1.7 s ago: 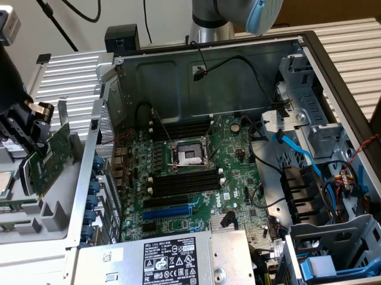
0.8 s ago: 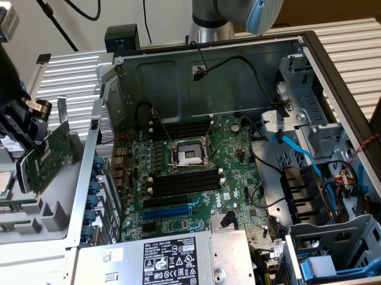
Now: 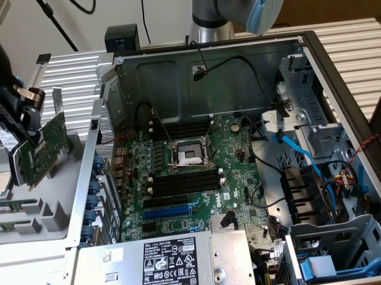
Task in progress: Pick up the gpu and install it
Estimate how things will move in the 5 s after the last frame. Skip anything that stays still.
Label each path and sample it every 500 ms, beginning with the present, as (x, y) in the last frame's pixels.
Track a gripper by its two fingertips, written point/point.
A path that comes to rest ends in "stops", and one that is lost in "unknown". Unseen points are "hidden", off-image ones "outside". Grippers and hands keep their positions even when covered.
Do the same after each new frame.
green graphics card with black fan: (39, 150) (35, 142) (30, 134) (25, 126) (21, 117) (16, 107) (17, 97) (18, 87) (19, 75) (25, 67) (31, 57)
black robot gripper: (36, 146)/(28, 147) (30, 137)/(23, 138) (25, 128)/(17, 128) (20, 118)/(12, 119) (15, 108)/(6, 110) (10, 98)/(1, 99) (9, 87)/(1, 88) (8, 75)/(0, 76) (9, 62)/(1, 63) (16, 53)/(7, 54) (24, 43)/(15, 44)

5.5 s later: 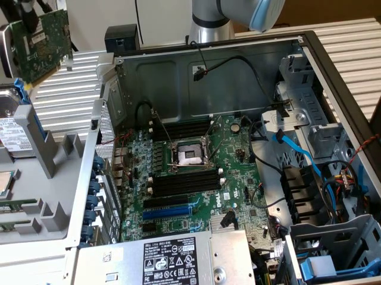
green graphics card with black fan: (37, 47) (41, 41) (46, 34) (50, 28) (55, 25) (59, 23) (75, 21) (91, 19) (106, 17) (120, 15) (128, 13)
black robot gripper: (32, 33)/(23, 34) (38, 26)/(29, 27) (43, 19)/(34, 20) (49, 13)/(39, 14) (54, 10)/(44, 11) (58, 8)/(49, 9) (75, 6)/(65, 7) (91, 4)/(82, 4) (108, 2)/(98, 2) outside outside

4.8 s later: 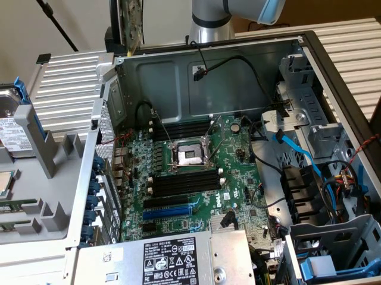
green graphics card with black fan: (126, 14) (131, 13) (134, 12) (134, 12) (139, 12) (152, 11) (158, 11) (161, 11) (165, 12) (168, 12) (169, 10)

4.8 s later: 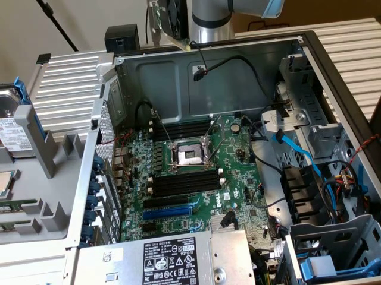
green graphics card with black fan: (170, 11) (169, 8) (165, 8) (163, 8) (162, 9) (161, 10) (160, 11) (160, 13) (160, 14) (160, 16) (160, 17)

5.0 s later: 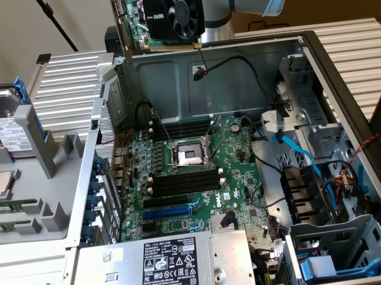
green graphics card with black fan: (160, 17) (159, 19) (162, 20) (168, 21) (167, 24) (166, 27) (166, 30) stops

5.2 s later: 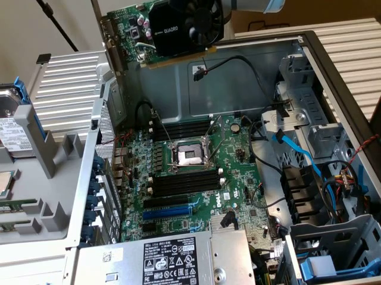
green graphics card with black fan: (164, 33) (163, 36) (162, 38) (162, 39) (164, 36) (166, 34) (168, 34) (168, 37) (171, 45) (173, 52) (174, 58)
black robot gripper: (174, 3)/(175, 8) (174, 6)/(175, 11) (174, 8)/(175, 13) (174, 8)/(175, 13) (178, 7)/(179, 12) (182, 6)/(183, 11) (184, 7)/(185, 11) (186, 10)/(187, 15) (188, 17)/(189, 23) (190, 26)/(191, 31) (192, 32)/(193, 38)

